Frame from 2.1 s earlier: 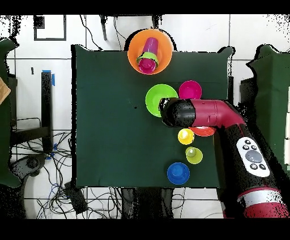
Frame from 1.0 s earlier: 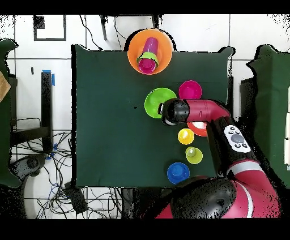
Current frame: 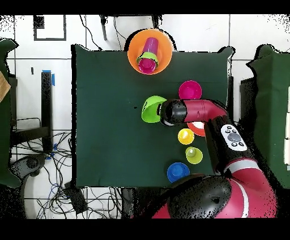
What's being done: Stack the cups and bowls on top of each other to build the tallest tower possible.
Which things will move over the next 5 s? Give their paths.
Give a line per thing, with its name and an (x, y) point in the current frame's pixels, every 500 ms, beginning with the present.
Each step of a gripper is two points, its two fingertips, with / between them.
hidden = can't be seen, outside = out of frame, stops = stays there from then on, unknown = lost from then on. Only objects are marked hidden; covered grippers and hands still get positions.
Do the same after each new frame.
green bowl: (156, 109) (161, 117) (166, 121) (169, 93) (158, 74) (144, 77) (138, 93) (144, 101) (158, 101) (161, 85) (150, 69)
gripper: (164, 111)/(171, 112) (174, 125)/(174, 125) (181, 127)/(181, 127) (185, 93)/(185, 93) (173, 75)/(173, 75) (157, 88)/(157, 88) (151, 104)/(151, 104) (159, 114)/(159, 114) (173, 107)/(173, 107) (178, 84)/(178, 84) (166, 75)/(166, 75)

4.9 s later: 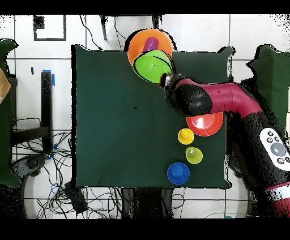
green bowl: (153, 67) (126, 94) (115, 111) (115, 111) (115, 111) (115, 111) (115, 111) (115, 111) (115, 111) (115, 111) (116, 109)
gripper: (170, 74)/(170, 74) (142, 78)/(151, 80) (129, 94)/(138, 96) (132, 100)/(140, 102) (142, 108)/(151, 108) (144, 114)/(152, 113) (150, 115)/(159, 114) (154, 117)/(163, 117) (140, 106)/(148, 105) (124, 100)/(132, 100) (124, 96)/(133, 96)

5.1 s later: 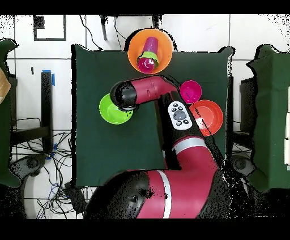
green bowl: (116, 108) (122, 103) (124, 102) (120, 101) (113, 100) (106, 100) (103, 100) (101, 99) (109, 97) (126, 89) (146, 74)
gripper: (127, 95)/(135, 95) (134, 100)/(142, 101) (134, 102)/(142, 102) (132, 103)/(140, 104) (124, 101)/(132, 103) (115, 98)/(123, 100) (116, 98)/(118, 99) (116, 96)/(116, 96) (119, 102)/(119, 102) (147, 106)/(147, 106) (162, 83)/(162, 83)

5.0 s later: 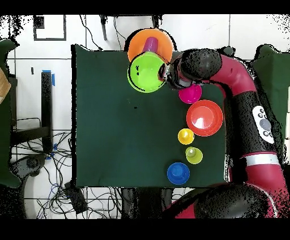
green bowl: (148, 72) (142, 49) (138, 50) (141, 52) (146, 49) (147, 48) (151, 44) (157, 43) (157, 55) (156, 84) (158, 110)
small magenta bowl: (190, 92) (190, 92) (190, 92) (190, 92) (190, 92) (190, 92) (190, 92) (190, 92) (190, 92) (193, 90) (202, 85)
gripper: (163, 71)/(163, 71) (156, 47)/(156, 47) (155, 50)/(155, 50) (158, 53)/(158, 53) (161, 51)/(161, 51) (160, 51)/(161, 51) (156, 53)/(165, 54) (156, 58)/(164, 58) (158, 67)/(167, 67) (167, 80)/(177, 79) (171, 76)/(181, 76)

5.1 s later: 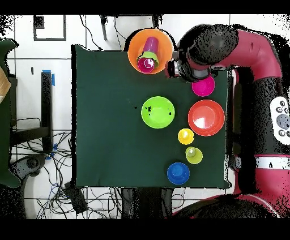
gripper: (171, 76)/(181, 76) (172, 75)/(182, 75) (172, 73)/(182, 72) (169, 82)/(179, 80) (165, 110)/(175, 108) (169, 132)/(179, 131) (173, 139)/(182, 139) (170, 145)/(179, 145) (169, 154)/(177, 154) (171, 155)/(179, 155) (176, 145)/(185, 146)

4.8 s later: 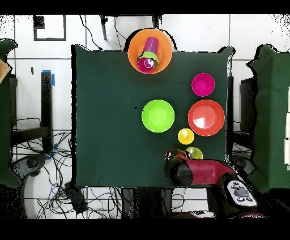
yellow cup: (186, 136) (186, 136) (186, 136) (186, 136) (185, 137) (184, 139) (188, 143) (194, 144) (196, 147) hidden (192, 142)
lime green cup: (194, 155) (194, 155) (194, 155) (194, 155) (194, 155) (194, 155) (199, 159) (207, 164) (207, 165) hidden (207, 166)
gripper: (174, 151)/(182, 151) (180, 138)/(189, 139) (180, 130)/(189, 131) (175, 127)/(184, 127) (174, 130)/(183, 130) (171, 142)/(179, 141) (178, 143)/(182, 142) (186, 144)/(186, 144) (187, 151)/(187, 151) (185, 154)/(185, 154) (180, 132)/(180, 132)

